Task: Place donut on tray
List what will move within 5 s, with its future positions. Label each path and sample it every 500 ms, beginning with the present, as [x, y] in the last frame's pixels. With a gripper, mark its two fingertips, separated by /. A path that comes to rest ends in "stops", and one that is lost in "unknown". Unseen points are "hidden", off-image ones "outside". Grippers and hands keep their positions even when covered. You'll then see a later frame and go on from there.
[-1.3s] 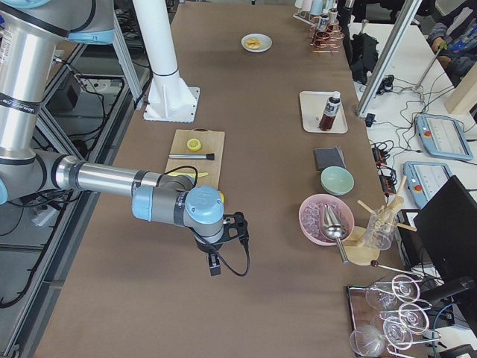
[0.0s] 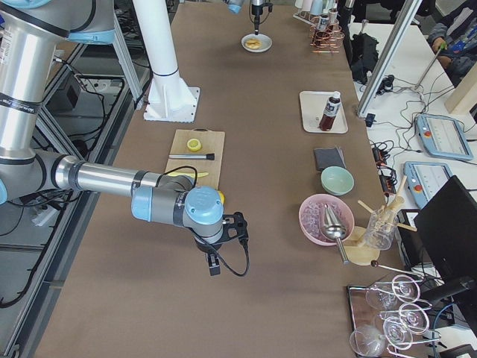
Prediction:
white plate: [256, 42] [257, 43] [258, 44] [269, 48] [282, 53] [298, 65] [312, 82] [318, 93] [322, 102] stops
golden twisted donut: [253, 43] [254, 44] [254, 45] [265, 49] [278, 53] [294, 66] [309, 84] [315, 95] [319, 104] stops
right gripper: [256, 35]/[256, 32] [257, 36]/[257, 33] [257, 37]/[257, 35] [266, 41]/[266, 39] [276, 45]/[276, 44] [290, 57]/[289, 55] [302, 73]/[301, 72] [307, 84]/[306, 83] [311, 93]/[309, 91] [311, 91]/[306, 89] [308, 77]/[299, 74]

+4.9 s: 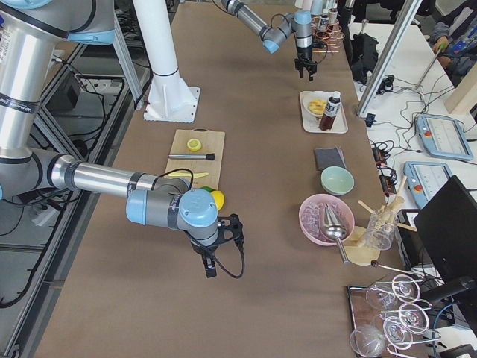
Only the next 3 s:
left gripper: [212, 277]/[211, 271] [212, 277]/[211, 272] [212, 277]/[211, 272] [214, 277]/[213, 272] [218, 276]/[218, 271] [222, 275]/[221, 270] [223, 275]/[222, 270]
right gripper: [311, 81]/[301, 78] [292, 56]/[285, 53] [272, 31]/[269, 28] [259, 15]/[259, 11] outside outside outside

